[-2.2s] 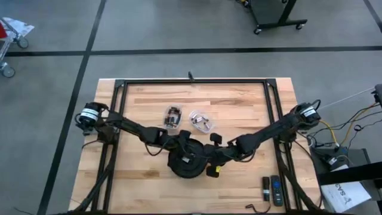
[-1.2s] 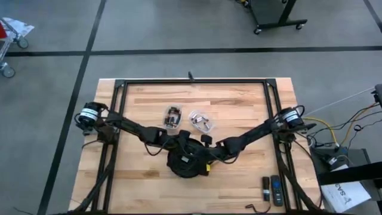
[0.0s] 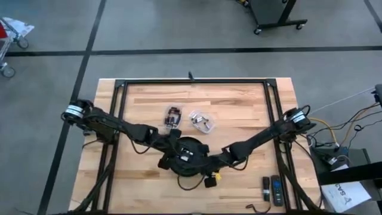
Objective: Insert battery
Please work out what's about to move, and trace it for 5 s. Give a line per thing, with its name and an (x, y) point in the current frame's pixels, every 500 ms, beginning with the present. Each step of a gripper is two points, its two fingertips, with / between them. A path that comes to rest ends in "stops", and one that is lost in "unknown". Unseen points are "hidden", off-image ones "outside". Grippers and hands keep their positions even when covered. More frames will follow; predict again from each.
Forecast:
round black wall clock: (187, 156) (187, 156) (189, 156) (191, 156) (190, 154) (189, 152) (188, 153) (189, 156) (191, 158) (203, 153) (223, 146)
left gripper: (183, 153)/(181, 157) (180, 164)/(178, 168) (183, 165)/(181, 169) (185, 166)/(184, 171) (185, 164)/(183, 170) (185, 161)/(182, 169) (184, 159)/(182, 169) (184, 158)/(181, 170) (184, 155)/(180, 169) (184, 150)/(181, 164) (184, 147)/(183, 158)
right gripper: (189, 161)/(189, 164) (189, 167)/(190, 170) (192, 166)/(193, 169) (195, 166)/(196, 169) (199, 164)/(198, 168) (203, 161)/(199, 168) (204, 161)/(199, 169) (203, 160)/(198, 169) (203, 159)/(198, 167) (213, 152)/(211, 160) (231, 142)/(231, 150)

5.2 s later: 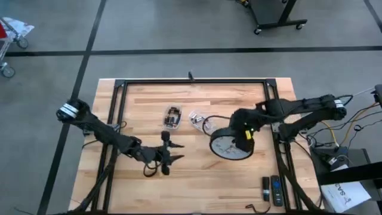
round black wall clock: (232, 144) (228, 154) (223, 164) (219, 163) (215, 163) (216, 164) (218, 166) (220, 169) (220, 169) (225, 163) (241, 148)
left gripper: (184, 146)/(184, 156) (197, 148)/(196, 161) (202, 154)/(201, 168) (202, 155)/(201, 170) (202, 156)/(201, 171) (202, 156)/(201, 171) (202, 157)/(200, 172) (202, 158)/(200, 172) (196, 152)/(194, 165) (187, 146)/(186, 160) (185, 144)/(184, 158)
right gripper: (238, 139)/(239, 146) (234, 140)/(231, 149) (227, 148)/(225, 156) (221, 146)/(219, 155) (216, 145)/(213, 154) (214, 145)/(212, 153) (210, 142)/(211, 152) (208, 140)/(211, 151) (215, 157)/(215, 171) (224, 157)/(222, 167) (237, 152)/(237, 158)

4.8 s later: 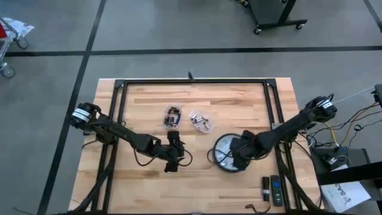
round black wall clock: (232, 153) (254, 141) stops
black flashlight with strap: (266, 189) (266, 189) (266, 189) (266, 189) (266, 189) (266, 189) hidden (260, 192) (239, 179) (219, 166) (211, 164)
left gripper: (185, 144)/(184, 158) (185, 144)/(184, 158) (183, 153)/(182, 168) (181, 162)/(180, 177) (178, 169)/(176, 185) (179, 174)/(177, 190) (180, 174)/(178, 191) (183, 175)/(180, 191) (184, 172)/(181, 188) (187, 166)/(185, 182) (190, 159)/(188, 175)
right gripper: (232, 155)/(232, 161) (245, 147)/(245, 153) (244, 146)/(245, 153) (242, 146)/(245, 154) (245, 155)/(252, 165) (260, 173)/(272, 177) (260, 185)/(271, 187) (254, 191)/(260, 186) (233, 177)/(239, 173) (214, 166)/(218, 161) (206, 166)/(208, 160)

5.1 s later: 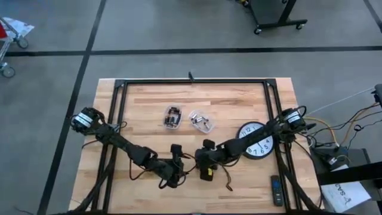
black flashlight with strap: (209, 164) (207, 171) (206, 165) (206, 164) (206, 164) (206, 163) (199, 160) (192, 157) stops
left gripper: (191, 158)/(189, 173) (198, 167)/(195, 182) (207, 161)/(205, 175) (209, 161)/(208, 172) (212, 162)/(211, 170) (212, 161)/(211, 168) (205, 157)/(204, 164) (198, 153)/(197, 161) (198, 154)/(198, 163) (199, 154)/(199, 163) (201, 154)/(201, 162)
right gripper: (205, 166)/(207, 160) (206, 174)/(207, 168) (214, 175)/(215, 169) (214, 179)/(216, 171) (215, 184)/(216, 173) (215, 185)/(217, 174) (212, 177)/(213, 169) (204, 166)/(205, 160) (200, 162)/(201, 156) (196, 158)/(197, 153) (195, 159)/(195, 154)

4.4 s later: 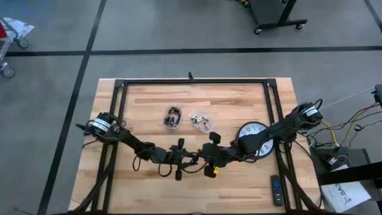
black flashlight with strap: (193, 158) (194, 157) (195, 158) (197, 160) (198, 162) (199, 164) stops
left gripper: (199, 154)/(198, 164) (200, 154)/(200, 162) (202, 156)/(202, 163) (203, 159)/(203, 167) (204, 161)/(203, 169) (205, 162)/(204, 170) (205, 164)/(205, 171) (206, 165)/(204, 172) (206, 165)/(204, 173) (206, 165)/(204, 172) (205, 161)/(205, 169)
right gripper: (196, 158)/(197, 152) (195, 159)/(196, 154) (195, 160)/(196, 155) (196, 162)/(197, 156) (198, 163)/(198, 157) (199, 165)/(199, 159) (201, 167)/(201, 161) (201, 167)/(200, 162) (201, 168)/(199, 162) (201, 167)/(200, 162) (200, 165)/(202, 161)

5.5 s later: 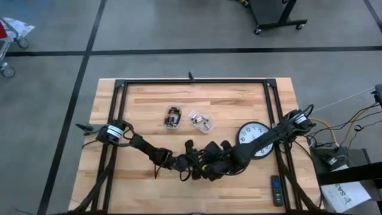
black flashlight with strap: (201, 160) (200, 156) (200, 156) (200, 156) (200, 158) (199, 165) (197, 167) (197, 164) (197, 159) stops
left gripper: (205, 155)/(207, 163) (204, 152)/(207, 159) (204, 152)/(207, 159) (204, 152)/(207, 159) (204, 153)/(206, 161) (203, 162)/(203, 169) (202, 165)/(201, 172) (202, 161)/(201, 168) (201, 155)/(203, 162) stops
right gripper: (198, 161)/(202, 157) (198, 158)/(202, 155) (198, 158)/(202, 155) (197, 159)/(202, 155) (197, 161)/(201, 156) (198, 167)/(197, 161) (198, 169)/(196, 163) (196, 166)/(197, 160) (194, 160)/(198, 156) stops

